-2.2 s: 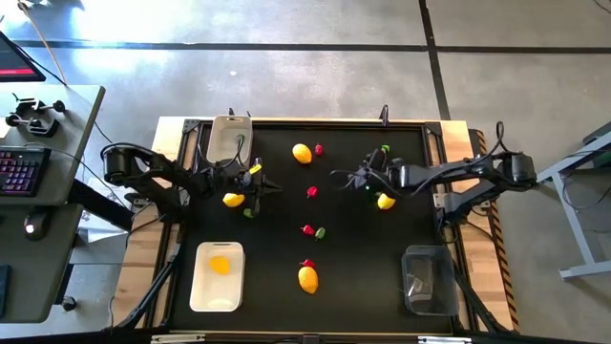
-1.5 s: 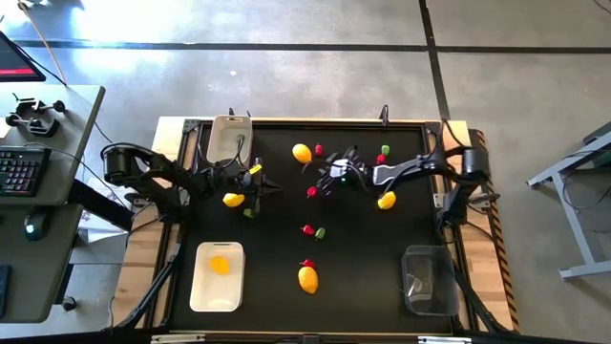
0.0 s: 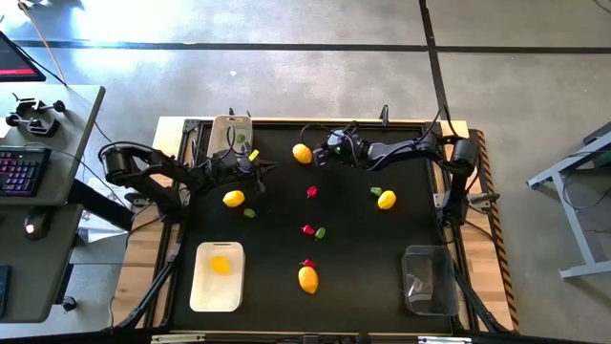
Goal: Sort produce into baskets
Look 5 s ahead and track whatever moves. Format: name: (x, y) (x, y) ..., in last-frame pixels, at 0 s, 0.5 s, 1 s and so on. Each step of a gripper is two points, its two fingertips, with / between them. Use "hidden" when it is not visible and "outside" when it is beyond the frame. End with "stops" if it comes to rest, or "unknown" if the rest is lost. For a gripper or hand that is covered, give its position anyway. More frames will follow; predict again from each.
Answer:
small red pepper: (319, 150) hidden hidden hidden hidden hidden hidden hidden hidden (419, 263) (413, 271)
right gripper: (319, 144)/(314, 156) (321, 145)/(316, 156) (321, 146)/(317, 155) (322, 152)/(320, 160) (328, 183)/(329, 190) (369, 229)/(373, 234) (412, 242)/(418, 245) (428, 250)/(435, 253) (425, 254)/(432, 258) (415, 260)/(423, 266) (410, 268)/(419, 276)

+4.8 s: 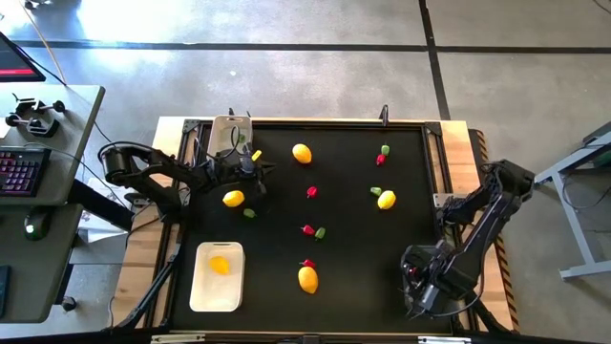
small green pepper: (320, 233) (320, 233) (320, 233) (320, 233) (320, 233) (320, 233) (320, 233) (320, 233) (320, 233) (315, 229) (308, 218)
left gripper: (278, 163)/(279, 166) (278, 163)/(279, 166) (278, 163)/(279, 166) (280, 169)/(280, 171) (281, 174)/(282, 177) (283, 179)/(283, 182) (283, 180)/(283, 183) (283, 182)/(283, 184) (283, 182)/(283, 184) (281, 187)/(281, 190) (282, 200)/(282, 204)
right gripper: (410, 269)/(417, 274) (410, 268)/(422, 278) (407, 269)/(419, 279) (377, 245)/(385, 252) (347, 221)/(350, 225) (322, 210)/(322, 215) (316, 220)/(319, 231) (314, 227)/(319, 239) (316, 228)/(320, 238) (312, 225)/(316, 234) (306, 214)/(308, 222)

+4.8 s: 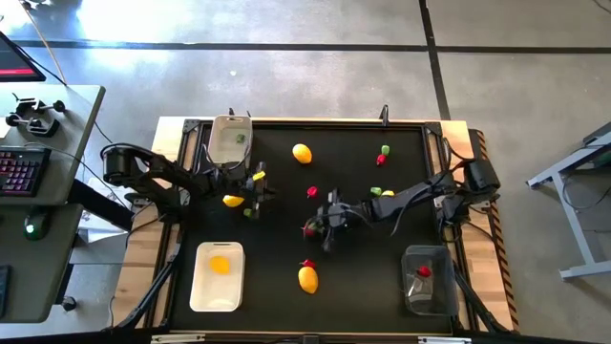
small green pepper: (312, 226) (303, 209) (302, 208) (300, 208) (300, 208) (301, 207) (301, 204) (291, 184) (269, 167) (247, 149) (231, 137)
left gripper: (280, 191)/(280, 195) (286, 209)/(285, 214) (293, 210)/(291, 217) (297, 209)/(295, 216) (301, 209)/(300, 214) (302, 208)/(301, 211) (301, 204)/(300, 207) (290, 183)/(291, 187) (268, 165)/(270, 169) (247, 147)/(250, 151) (231, 134)/(235, 139)
right gripper: (309, 223)/(313, 230) (303, 205)/(304, 213) (303, 204)/(304, 212) (301, 204)/(302, 212) (301, 204)/(302, 212) (302, 202)/(303, 212) (303, 198)/(303, 213) (308, 197)/(307, 214) (309, 193)/(308, 210) (310, 189)/(308, 206) (311, 185)/(308, 203)

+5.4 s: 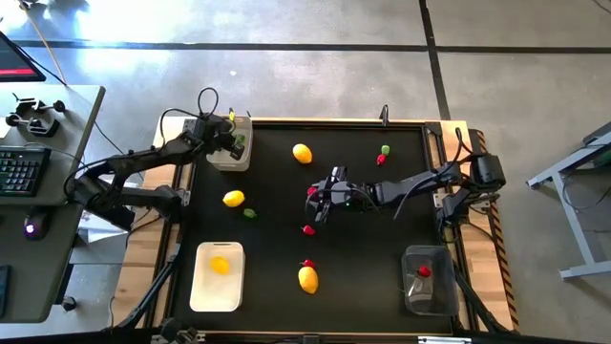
small green pepper: (239, 146) hidden (221, 143) stops
orange-yellow mango: (302, 153) (302, 153) (302, 153) (302, 153) (302, 153) (301, 153) (298, 160) (291, 174) (285, 182) (283, 187) (280, 191)
left gripper: (238, 143)/(242, 149) (235, 132)/(252, 142) (254, 161)/(258, 165) (259, 167)/(259, 170) (260, 168)/(260, 171) (260, 170)/(260, 172) (261, 172)/(261, 175) (264, 176)/(265, 182) (269, 179)/(271, 190) (274, 182)/(274, 193) (279, 185)/(276, 197)
right gripper: (311, 185)/(308, 203) (313, 185)/(308, 201) (308, 172)/(304, 185) (305, 156)/(300, 172) (303, 143)/(296, 163) (305, 144)/(296, 163) (302, 153)/(295, 168) (295, 167)/(290, 182) (290, 177)/(286, 190) (288, 181)/(285, 194) (286, 185)/(283, 199)

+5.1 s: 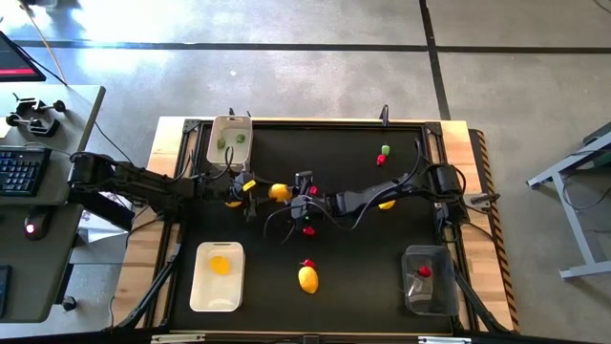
orange-yellow mango: (280, 192) (278, 189) (261, 206) (235, 236) (209, 267) (204, 280) (209, 284) stops
left gripper: (280, 185)/(277, 198) (277, 182)/(275, 195) (262, 199)/(257, 212) (238, 231)/(230, 241) (215, 262)/(202, 270) (212, 276)/(199, 284) (217, 278)/(206, 287) (219, 276)/(207, 287) (217, 275)/(207, 287) (218, 273)/(204, 286) (232, 254)/(220, 264)
right gripper: (285, 185)/(283, 200) (288, 182)/(285, 204) (290, 180)/(287, 204) (291, 180)/(289, 201) (293, 179)/(290, 199) (294, 179)/(292, 198) (295, 181)/(293, 200) (295, 183)/(293, 201) (295, 183)/(293, 201) (295, 183)/(293, 201) (306, 185)/(305, 200)

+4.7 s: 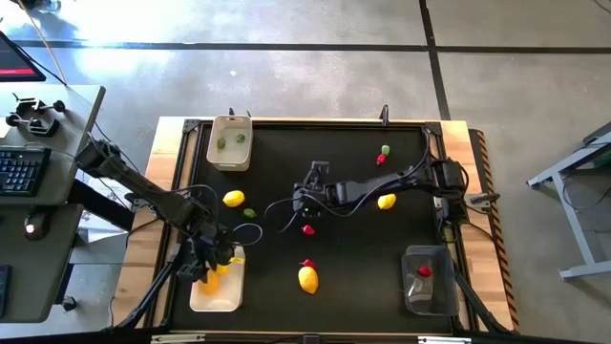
left gripper: (219, 272)/(203, 285) (241, 241)/(232, 250) (264, 211)/(260, 216) (280, 189)/(280, 192) (282, 186)/(282, 188) (283, 183)/(283, 186) (283, 183)/(283, 186) (283, 183)/(283, 186) (283, 182)/(283, 185) (285, 178)/(285, 181) (286, 177)/(286, 180)
right gripper: (295, 183)/(293, 202) (314, 186)/(313, 199) (332, 189)/(333, 196) (348, 183)/(349, 187) (360, 167)/(361, 177) (365, 160)/(366, 172) (360, 165)/(361, 175) (355, 171)/(356, 179) (364, 198)/(367, 205) (399, 253)/(404, 258) (413, 264)/(419, 269)

